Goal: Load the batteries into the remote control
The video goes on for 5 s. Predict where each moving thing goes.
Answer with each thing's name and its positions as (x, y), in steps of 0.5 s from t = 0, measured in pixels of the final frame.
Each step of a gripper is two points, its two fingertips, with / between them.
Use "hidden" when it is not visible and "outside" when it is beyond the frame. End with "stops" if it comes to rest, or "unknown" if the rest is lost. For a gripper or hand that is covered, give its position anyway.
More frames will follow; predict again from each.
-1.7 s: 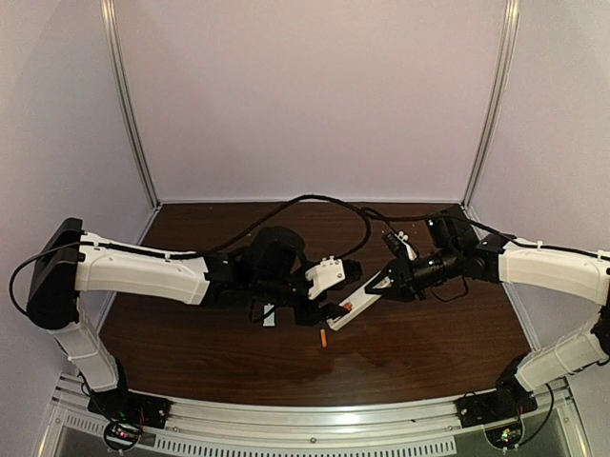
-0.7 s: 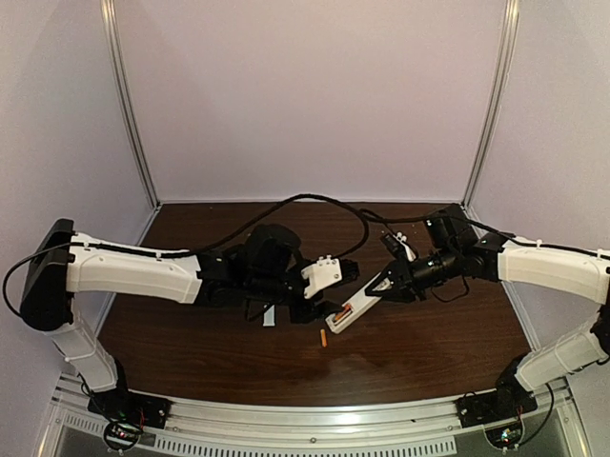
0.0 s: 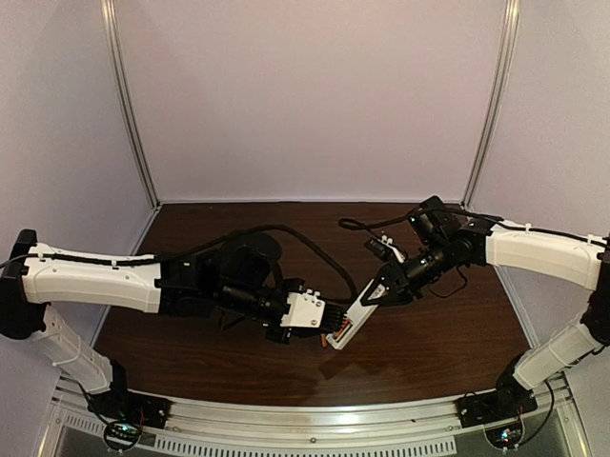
white remote control: (356, 314) (351, 322) (348, 327) (347, 328) (348, 328) (350, 328) (353, 329) (354, 328) (354, 326) (351, 322) (348, 318)
orange battery: (340, 328) (336, 337) (333, 342) (333, 343) (333, 344) (336, 345) (340, 348) (340, 347) hidden hidden hidden
left gripper: (336, 314)/(335, 333) (343, 321)/(337, 340) (346, 324)/(338, 341) (345, 329)/(340, 341) (346, 333)/(341, 342) (349, 335)/(344, 344) (351, 338)/(346, 347) (351, 339)/(346, 348) (350, 339)/(345, 348) (346, 340)/(341, 348) (340, 339)/(335, 348)
right gripper: (361, 303)/(367, 306) (355, 310)/(361, 312) (352, 313)/(359, 315) (351, 314)/(358, 316) (351, 314)/(358, 316) (353, 315)/(360, 317) (356, 317)/(363, 318) (356, 316)/(363, 317) (356, 314)/(363, 316) (354, 310)/(360, 313) (351, 306)/(358, 310)

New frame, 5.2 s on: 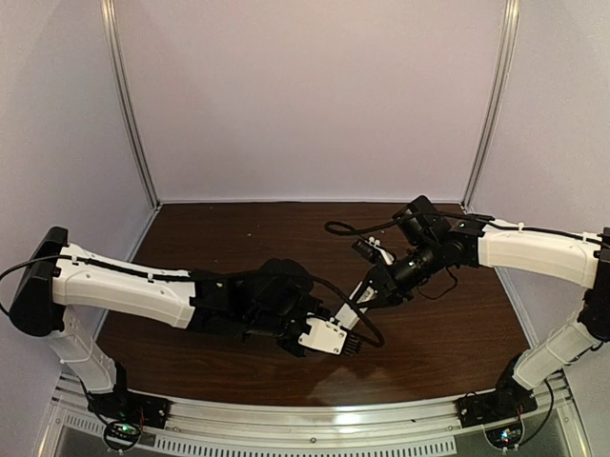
white remote control: (347, 317) (348, 316) (348, 301) (347, 293) (346, 292) (348, 291) (350, 290) (358, 286) (392, 269) (404, 269) (407, 266)
orange battery: hidden (331, 333) (331, 317) (329, 308) (328, 307) (329, 306) (332, 304) (340, 298) (374, 278) (386, 275) (389, 272)
left gripper: (337, 339)/(333, 348) (326, 301)/(325, 325) (317, 283)/(323, 308) (327, 294)/(332, 307) (332, 298)/(335, 306) (333, 296)/(335, 302) (330, 291)/(331, 296) (322, 287)/(322, 291) (307, 297)/(308, 302) (325, 325)/(325, 337) (338, 336)/(329, 351)
right gripper: (350, 305)/(356, 308) (352, 304)/(358, 307) (353, 291)/(359, 294) (351, 283)/(358, 287) (351, 282)/(357, 286) (352, 281)/(359, 285) (356, 280)/(362, 284) (364, 277)/(370, 281) (399, 262)/(403, 267) (411, 261)/(416, 267) (415, 258)/(420, 264)

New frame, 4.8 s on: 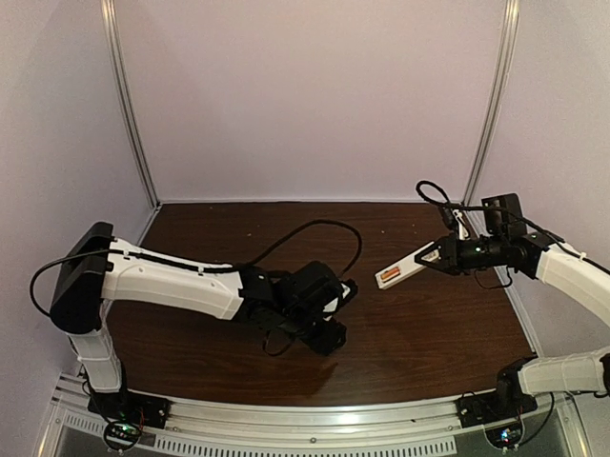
white remote control: (407, 266) (408, 266) (407, 266) (405, 272) (398, 276) (376, 283) (363, 291) (361, 296) stops
orange battery: (389, 272) (390, 272) (389, 272) (386, 279) (379, 282) (356, 290) (341, 298) (340, 302) (341, 304) (340, 306) (338, 301)
orange battery: hidden hidden hidden hidden (315, 295) (340, 296) (334, 309) (336, 312) (340, 309) (339, 309) (335, 306)
left gripper: (340, 334)/(332, 351) (334, 340)/(323, 350) (330, 343)/(318, 347) (323, 333)/(319, 336) (312, 298)/(315, 304) (330, 297)/(333, 304) (328, 308)/(331, 314) (330, 311)/(333, 317) (332, 310)/(334, 316) (333, 309)/(335, 316) (327, 289)/(328, 294)
right gripper: (415, 258)/(419, 264) (416, 258)/(420, 264) (416, 258)/(420, 264) (412, 265)/(418, 270) (407, 269)/(412, 275) (387, 276)/(392, 282) (373, 283)/(379, 288) (372, 287)/(377, 293) stops

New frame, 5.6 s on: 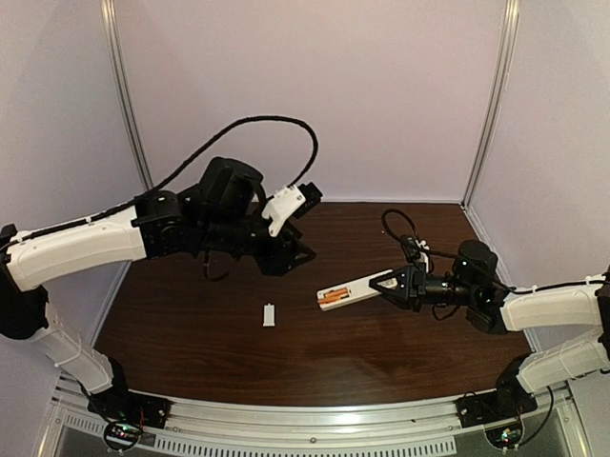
white remote control: (357, 289) (356, 274) (356, 269) (356, 270) (356, 271) (356, 271) (356, 272) (356, 280) (354, 296) (349, 312) (344, 318)
orange battery: (335, 292) (335, 274) (335, 267) (335, 269) (335, 269) (335, 269) (335, 271) (335, 280) (333, 299) (328, 320) (325, 328)
orange battery: (329, 299) (327, 279) (327, 272) (327, 274) (330, 274) (333, 274) (334, 275) (334, 285) (334, 304) (329, 324) (326, 331)
left gripper: (315, 252)/(315, 256) (303, 252)/(302, 256) (310, 262)/(309, 266) (312, 265)/(311, 268) (318, 270)/(317, 273) (321, 271)/(320, 275) (321, 273)/(320, 277) (308, 266)/(311, 279) (297, 271)/(301, 296) (310, 306)/(307, 329) (322, 319)/(315, 340)
right gripper: (369, 283)/(376, 290) (369, 269)/(375, 277) (369, 264)/(375, 273) (368, 265)/(375, 274) (368, 266)/(375, 274) (368, 266)/(375, 274) (368, 267)/(375, 275) (369, 274)/(375, 282) (367, 287)/(373, 295) (360, 300)/(367, 308) (355, 305)/(362, 313)

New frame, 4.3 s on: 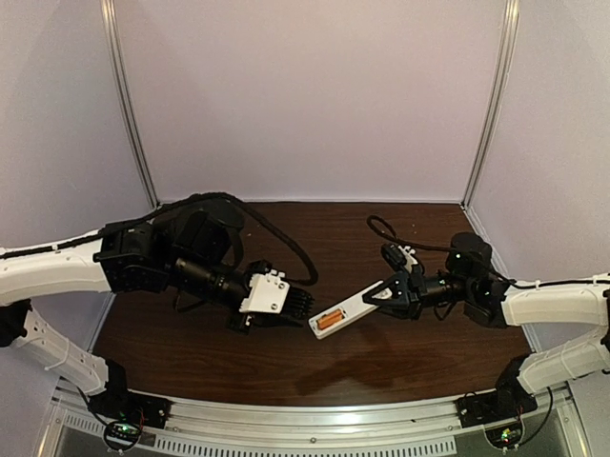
white remote control: (350, 309) (346, 316) (341, 321) (341, 322) (339, 322) (336, 324) (333, 325) (331, 322) (330, 319) (334, 310) (347, 292)
orange battery: (329, 317) (326, 326) (322, 331) hidden hidden hidden hidden (310, 333) (309, 331) (313, 321) (327, 299)
orange battery: (330, 322) (327, 329) (323, 335) hidden hidden hidden hidden (314, 338) (313, 336) (316, 326) (329, 304)
left gripper: (304, 300)/(303, 325) (322, 318)/(314, 339) (323, 322)/(315, 341) (322, 327)/(315, 342) (321, 332)/(316, 343) (321, 334)/(317, 343) (321, 324)/(317, 339) (319, 301)/(317, 327) (324, 297)/(323, 327) (299, 270)/(306, 301) (259, 245)/(278, 274)
right gripper: (362, 298)/(369, 307) (357, 304)/(363, 311) (352, 308)/(359, 315) (350, 308)/(358, 315) (349, 308)/(356, 316) (346, 310)/(354, 318) (344, 311)/(351, 318) (342, 310)/(350, 316) (341, 307)/(348, 313) (344, 299)/(352, 305) (359, 281)/(365, 289)

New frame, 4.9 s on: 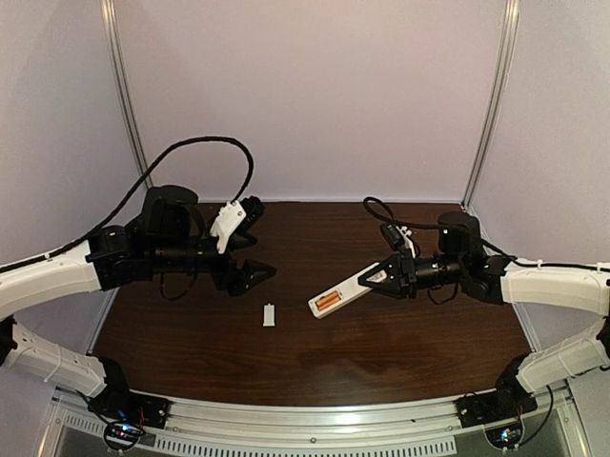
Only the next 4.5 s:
white remote control: (347, 290) (350, 302) (343, 306) (340, 303) (335, 304) (327, 314) (312, 321) (304, 326) stops
orange battery: (326, 298) (331, 309) (323, 312) hidden hidden hidden hidden hidden hidden (288, 329)
orange battery: (329, 303) (334, 314) (326, 317) hidden hidden hidden hidden hidden hidden (290, 333)
left gripper: (257, 241)/(277, 270) (269, 276)/(285, 302) (312, 297)/(325, 326) (323, 298)/(335, 319) (327, 300)/(339, 314) (321, 307)/(332, 323) (310, 313)/(319, 327) (302, 314)/(313, 329) (275, 314)/(285, 327) (254, 314)/(262, 327)
right gripper: (358, 280)/(365, 288) (360, 292)/(366, 299) (352, 296)/(358, 302) (347, 296)/(353, 301) (348, 289)/(355, 297) (364, 266)/(375, 281) (382, 218)/(393, 241) (392, 182)/(404, 212) (387, 171)/(400, 203) (384, 163)/(396, 197)

